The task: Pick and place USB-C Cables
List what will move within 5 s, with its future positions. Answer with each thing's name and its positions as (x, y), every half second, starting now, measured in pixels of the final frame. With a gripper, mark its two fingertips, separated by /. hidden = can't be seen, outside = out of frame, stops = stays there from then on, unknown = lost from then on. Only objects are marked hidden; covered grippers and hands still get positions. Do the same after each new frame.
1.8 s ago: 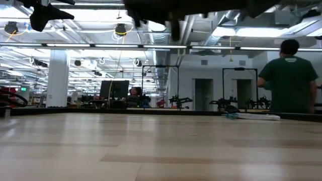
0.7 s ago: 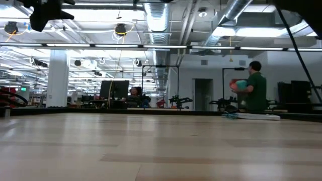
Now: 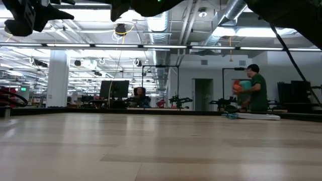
robot's left gripper: (74, 18)/(75, 6) (74, 18)/(75, 6) (74, 18)/(75, 6) (74, 18)/(75, 6) (74, 18)/(75, 6) (74, 19)/(75, 8) (74, 19)/(75, 8) (74, 19)/(75, 8) (74, 19)/(75, 7) (69, 15)/(68, 2) (62, 25)/(61, 12)
robot's right gripper: outside outside outside outside outside outside outside outside outside outside/(88, 12) (168, 20)/(167, 30)

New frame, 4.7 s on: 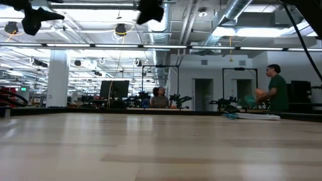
coiled teal USB-C cable: (231, 116) (231, 116) (231, 116) (231, 116) (231, 116) (230, 116) (223, 115) (198, 101) (158, 44) hidden hidden
robot's left gripper: (64, 17)/(63, 4) (63, 35)/(63, 23) (66, 46)/(68, 35) (67, 45)/(70, 35) (67, 45)/(69, 36) stops
robot's right gripper: (133, 11)/(133, 24) (195, 21)/(194, 30) (240, 65)/(248, 68) (234, 99)/(247, 98) (221, 116)/(237, 116) (227, 125)/(235, 125) (229, 126)/(229, 126) (204, 119)/(204, 119) (152, 31)/(152, 31) outside outside

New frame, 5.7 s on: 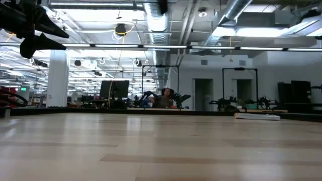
robot's left gripper: (66, 48)/(68, 39) (66, 48)/(69, 39) (65, 48)/(66, 38) (62, 48)/(62, 37) (62, 48)/(62, 37) (62, 48)/(62, 37) (62, 47)/(62, 35) outside outside outside outside

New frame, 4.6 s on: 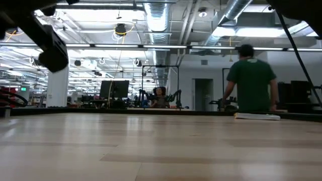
robot's left gripper: outside outside outside outside outside outside outside outside outside (62, 3)/outside (58, 7)/outside
robot's right gripper: outside outside outside outside outside outside outside outside outside outside outside/(265, 2)

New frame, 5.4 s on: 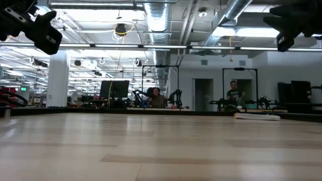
robot's left gripper: (53, 12)/outside (56, 23)/(36, 6) stops
robot's right gripper: (269, 9)/(263, 18) (266, 30)/(260, 38) stops

